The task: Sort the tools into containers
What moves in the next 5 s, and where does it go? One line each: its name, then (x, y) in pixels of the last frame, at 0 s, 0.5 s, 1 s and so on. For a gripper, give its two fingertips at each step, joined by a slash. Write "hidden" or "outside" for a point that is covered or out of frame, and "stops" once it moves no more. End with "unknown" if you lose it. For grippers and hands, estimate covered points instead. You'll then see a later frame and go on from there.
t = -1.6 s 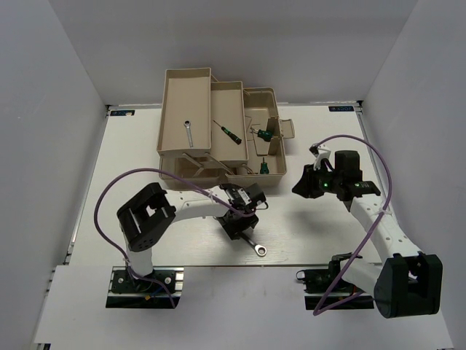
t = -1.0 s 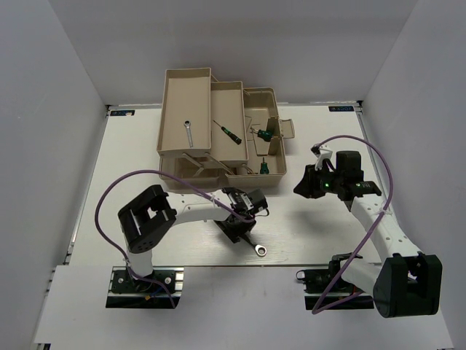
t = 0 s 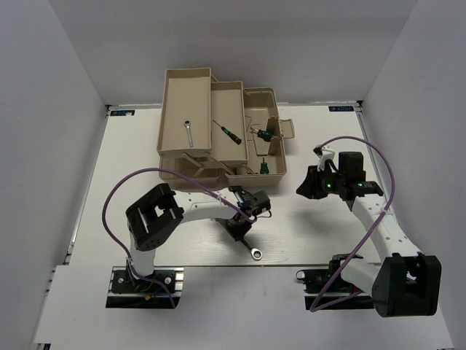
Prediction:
large ring wrench: (242, 240) (229, 239) (217, 240) (216, 239) (215, 239) (212, 247) stops
robot's left gripper: (235, 239)/(238, 236) (231, 238)/(235, 235) (210, 237)/(214, 235) (210, 239)/(214, 237) (212, 236)/(216, 233) (207, 245)/(211, 243) (207, 246)/(211, 243) (205, 247)/(215, 242) (204, 247)/(213, 241) (199, 247)/(207, 242) (203, 244)/(206, 242)

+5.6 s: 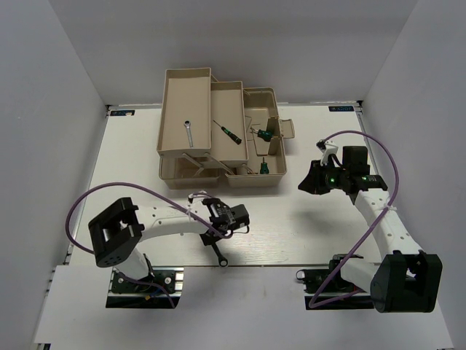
large ring wrench: (214, 244) (232, 232) (257, 199) (228, 137) (202, 116) (197, 113) (198, 114) (198, 114) (199, 115) (208, 114) (233, 111)
beige cantilever toolbox: (222, 131) (222, 131) (222, 131) (222, 131) (222, 131) (222, 131) (222, 131) (223, 131) (223, 132) (229, 132) (238, 135)
small silver wrench: (189, 134) (189, 134) (189, 134) hidden (189, 134) (190, 134) (190, 134) (191, 135) (192, 136) (204, 134) (222, 125)
slim green-black screwdriver: (229, 133) (229, 133) (229, 133) (229, 133) (229, 133) (229, 133) (229, 133) (230, 133) (231, 133) (241, 132) (255, 127)
robot's left gripper: (208, 238)/(211, 236) (227, 226)/(231, 226) (259, 193)/(264, 193) (223, 122)/(228, 121) (189, 102)/(192, 100) (183, 91)/(203, 84) (121, 163)/(134, 152) (133, 217)/(145, 201) (145, 232)/(156, 217) (168, 231)/(177, 219) (187, 204)/(194, 193)
robot's right gripper: (299, 186)/(301, 186) (299, 185)/(301, 185) (301, 180)/(304, 180) (303, 177)/(305, 176) (303, 177)/(305, 176) (278, 180)/(283, 167) (217, 192)/(213, 183) (181, 186)/(177, 172) (180, 180)/(180, 180) (191, 181)/(191, 180) (210, 188)/(210, 188)

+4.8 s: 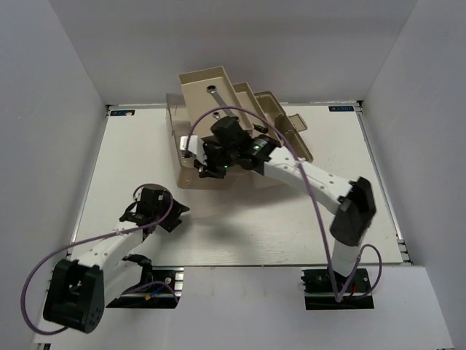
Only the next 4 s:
large ring wrench: (223, 106) (250, 117) (257, 126) (271, 129) (285, 129) (281, 130) stops
beige cantilever toolbox: (234, 132) (244, 139) (246, 139) (261, 141) (277, 144) (272, 143) stops
small silver wrench: (222, 125) hidden hidden hidden (286, 155) (280, 156) stops
robot's left gripper: (180, 220)/(187, 208) (187, 179)/(195, 168) (189, 158)/(197, 148) (212, 111)/(219, 102) (213, 115)/(221, 107) (189, 151)/(199, 144) (204, 173)/(210, 169) (234, 182)/(239, 180) (205, 169)/(223, 165)
robot's right gripper: (200, 174)/(200, 174) (211, 200)/(211, 184) (229, 146)/(229, 145) (323, 119)/(326, 118) (315, 153)/(320, 150) (303, 161)/(308, 159) (314, 150)/(324, 146) (311, 149)/(321, 145) (305, 147)/(329, 138)

